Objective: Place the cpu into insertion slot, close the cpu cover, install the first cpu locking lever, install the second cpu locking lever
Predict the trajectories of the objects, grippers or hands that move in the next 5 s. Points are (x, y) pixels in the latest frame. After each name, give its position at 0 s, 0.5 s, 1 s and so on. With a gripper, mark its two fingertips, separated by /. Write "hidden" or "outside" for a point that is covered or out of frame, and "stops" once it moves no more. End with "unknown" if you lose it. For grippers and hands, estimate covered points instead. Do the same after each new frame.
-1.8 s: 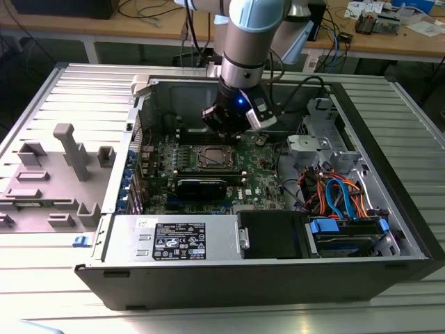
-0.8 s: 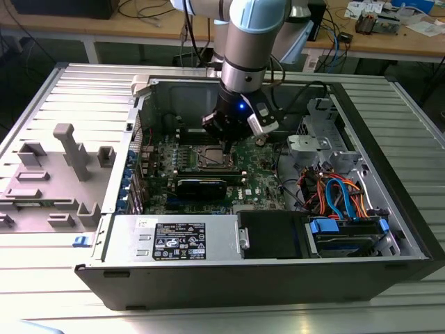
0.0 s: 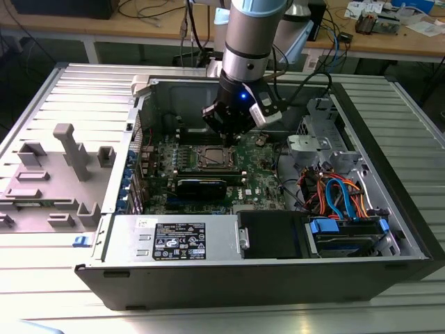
gripper: (227, 146)/(227, 146) (227, 146)/(227, 146) (228, 151)/(227, 151) (228, 153)/(227, 153) (228, 158)/(228, 158) (226, 161)/(226, 161) (221, 163)/(221, 163) (210, 164)/(210, 164) (203, 166)/(203, 166) (199, 168)/(198, 168) (196, 168)/(195, 168)

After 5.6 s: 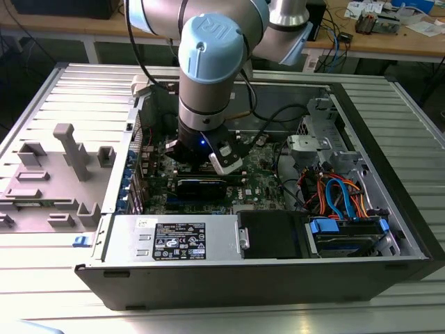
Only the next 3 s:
gripper: (195, 169)/(195, 169) (195, 169)/(195, 169) (196, 169)/(195, 169) (196, 164)/(195, 164) (199, 165)/(198, 165) (204, 161)/(203, 161) (206, 155)/(206, 155)

